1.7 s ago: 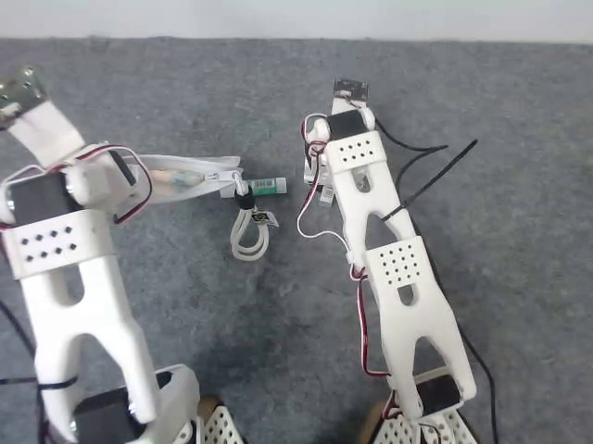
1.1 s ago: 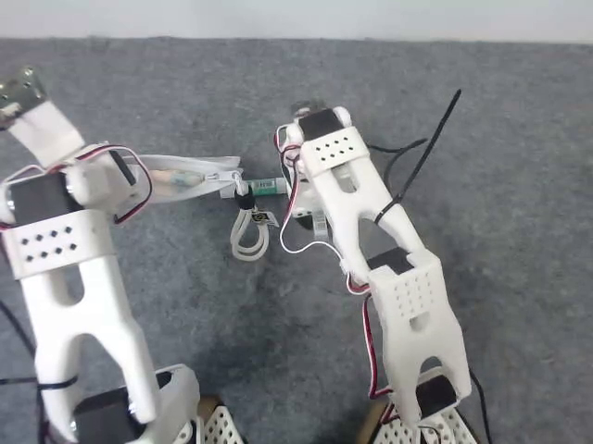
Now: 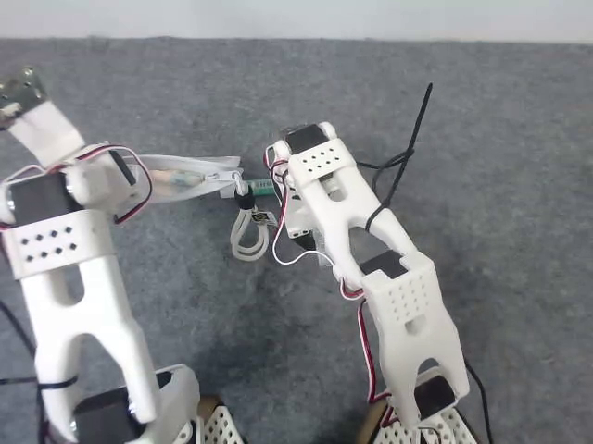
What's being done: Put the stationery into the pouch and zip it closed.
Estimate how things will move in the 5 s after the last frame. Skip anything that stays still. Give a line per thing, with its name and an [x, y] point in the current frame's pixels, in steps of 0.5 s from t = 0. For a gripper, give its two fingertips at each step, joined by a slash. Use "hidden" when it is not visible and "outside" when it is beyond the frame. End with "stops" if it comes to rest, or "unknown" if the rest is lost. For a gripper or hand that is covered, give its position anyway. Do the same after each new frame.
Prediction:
translucent mesh zipper pouch: [170, 179] [165, 180] [162, 180] [162, 180] [162, 180] [162, 180] [174, 178] [185, 180] [191, 181] stops
lilac rectangular eraser: [318, 239] [319, 242] [318, 244] [313, 244] [310, 232] [300, 246] [296, 246] [284, 248] [266, 235] [253, 216] [242, 198]
left gripper: [120, 189]/[126, 179] [116, 189]/[122, 180] [113, 190]/[119, 180] [113, 190]/[119, 180] [113, 190]/[119, 180] [113, 190]/[119, 180] [124, 185]/[129, 176] [132, 185]/[138, 177] [137, 185]/[143, 178] stops
right gripper: [305, 241]/[330, 235] [304, 243]/[332, 235] [303, 245]/[330, 238] [304, 244]/[321, 239] [301, 233]/[319, 229] [289, 243]/[308, 237] [283, 242]/[302, 234] [269, 245]/[289, 234] [251, 231]/[276, 221] [243, 212]/[271, 203] [235, 195]/[266, 186]

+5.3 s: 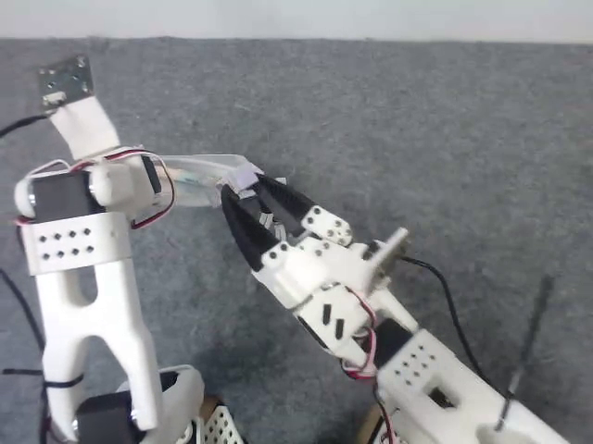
translucent mesh zipper pouch: [195, 181] [195, 182] [196, 182] [197, 182] [197, 182] [179, 185] [132, 190] [120, 191] stops
lilac rectangular eraser: [236, 186] [222, 183] [212, 190] [208, 196] [213, 198] [196, 197] [148, 195] [137, 194] stops
green and white glue stick: [254, 188] [254, 188] [254, 188] [254, 188] [254, 188] [254, 188] [254, 188] [254, 188] [254, 189] [259, 198] [273, 218]
left gripper: [139, 185]/[145, 178] [139, 185]/[145, 178] [140, 184]/[146, 177] [140, 184]/[146, 177] [140, 184]/[146, 177] [123, 188]/[129, 180] [81, 197]/[86, 188] [70, 198]/[75, 189] stops
right gripper: [225, 185]/[256, 174] [209, 183]/[234, 173] [197, 196]/[218, 179] [193, 207]/[209, 187] [205, 211]/[216, 199] [226, 205]/[234, 201] [250, 188]/[265, 183] [243, 199]/[247, 175] [242, 207]/[243, 175] [252, 214]/[258, 186] [265, 228]/[276, 208]

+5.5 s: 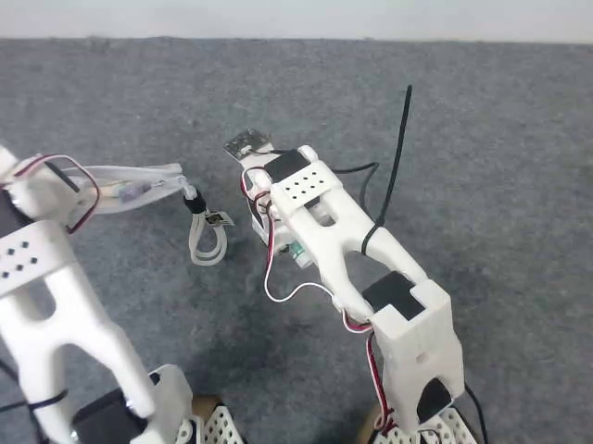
translucent mesh zipper pouch: [119, 189] [119, 189] [119, 189] [124, 187] [152, 190] [185, 200] [189, 200] [193, 201] stops
lilac rectangular eraser: [133, 191] [133, 191] [133, 191] [138, 189] [165, 198] [197, 216] [204, 218] [209, 220] stops
green and white glue stick: [287, 239] [287, 241] [291, 250] [300, 241] [310, 236] [321, 222] [323, 208] [317, 199] [279, 209] [251, 207] [227, 193]
left gripper: [68, 196]/[73, 187] [68, 196]/[73, 187] [68, 196]/[73, 187] [72, 194]/[78, 184] [98, 191]/[104, 182] [128, 193]/[134, 185] [131, 192]/[138, 184] [134, 191]/[141, 184] stops
right gripper: [277, 241]/[295, 229] [275, 243]/[296, 229] [281, 253]/[297, 241] [288, 243]/[306, 231] [297, 236]/[317, 225] [306, 221]/[329, 213] [306, 210]/[335, 202] [299, 203]/[332, 195] [259, 215]/[293, 204] [230, 214]/[266, 200] [204, 199]/[243, 185]

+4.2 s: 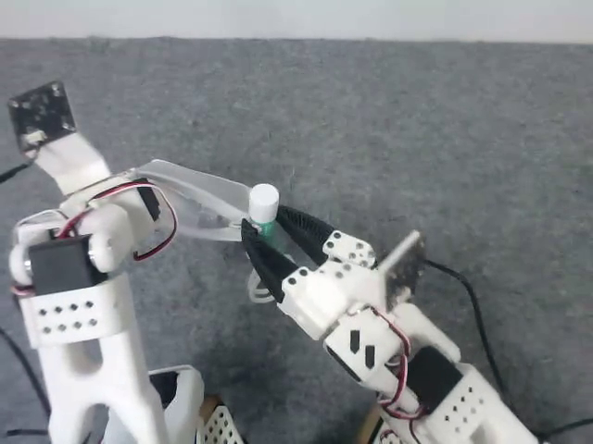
lilac rectangular eraser: [209, 220] [211, 220] hidden hidden [215, 216] [218, 221] [224, 225] [223, 220] stops
green and white glue stick: [263, 213] [243, 203] [215, 186] [200, 185] [196, 191] [204, 203] [204, 203] [182, 192] [169, 186] stops
right gripper: [244, 220]/[277, 207] [221, 210]/[259, 196] [194, 192]/[230, 178] [181, 189]/[214, 174] [178, 195]/[208, 177] [185, 210]/[212, 184] [190, 212]/[227, 194] [189, 208]/[224, 179] [195, 208]/[228, 171] [217, 220]/[250, 182] [246, 227]/[280, 196]

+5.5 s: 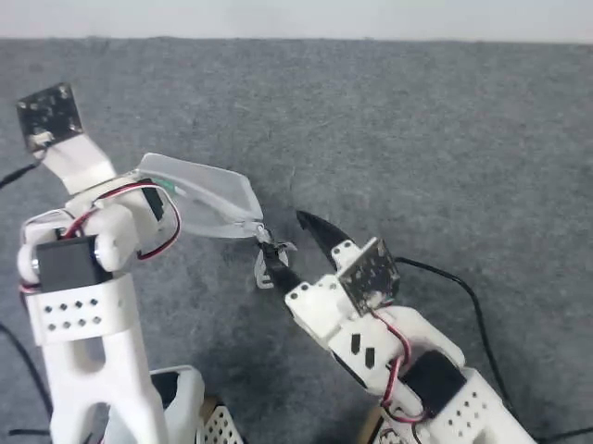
translucent mesh zipper pouch: [196, 196] [194, 197] [191, 197] [189, 198] [188, 197] [188, 197] [188, 197] [188, 198] [188, 199] [198, 199] [222, 198]
lilac rectangular eraser: [221, 216] [217, 217] [214, 218] [211, 218] [211, 218] [210, 217] [210, 217] [208, 218] [206, 218] [204, 217] hidden
green and white glue stick: [170, 186] [167, 187] [165, 187] [163, 188] [163, 187] [163, 187] [163, 187] [162, 188] [160, 189] [171, 183] [206, 168]
left gripper: [138, 191]/[145, 183] [135, 190]/[142, 183] [132, 190]/[139, 182] [130, 190]/[136, 182] [129, 189]/[136, 182] [129, 189]/[135, 181] [129, 189]/[135, 181] [129, 189]/[135, 181] [129, 189]/[135, 181] [144, 189]/[157, 185] [181, 190]/[213, 193]
right gripper: [262, 242]/[296, 211] [264, 247]/[297, 217] [265, 252]/[297, 223] [264, 258]/[295, 228] [252, 264]/[280, 232] [244, 260]/[271, 229] [237, 249]/[265, 220] [235, 248]/[256, 229] [237, 251]/[251, 238] [240, 266]/[252, 252] [239, 289]/[252, 272]

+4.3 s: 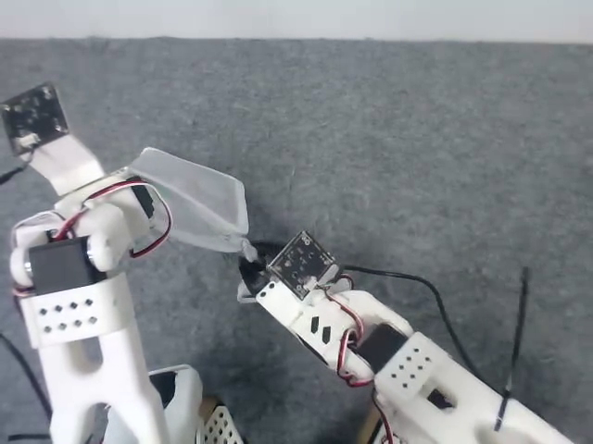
translucent mesh zipper pouch: [188, 200] [212, 198] [236, 197] [262, 204] [292, 225] [318, 207] [335, 197] [341, 206] [347, 215] [344, 205] [343, 199]
lilac rectangular eraser: [204, 217] hidden hidden hidden [260, 249] [290, 223] [312, 210] [316, 219] [320, 228] [324, 219] [328, 214]
green and white glue stick: [158, 189] [192, 174] [227, 160] [265, 165] [309, 199] [320, 190] [325, 182] [329, 191] [333, 201] [333, 195] [333, 192]
left gripper: [129, 189]/[135, 181] [166, 190]/[191, 189] [203, 191]/[246, 198] [215, 194]/[271, 207] [190, 202]/[250, 216] [193, 213]/[253, 230] [238, 236]/[294, 266] [270, 234]/[319, 271] [302, 231]/[345, 277] [329, 231]/[345, 262] [336, 229]/[343, 243]
right gripper: [241, 257]/[252, 243] [240, 280]/[252, 264] [239, 302]/[252, 285] [242, 314]/[256, 295] [251, 309]/[266, 291] [290, 271]/[312, 255] [322, 243]/[344, 232] [332, 256]/[351, 243] [342, 268]/[358, 253] [342, 269]/[358, 253] [355, 252]/[373, 238]

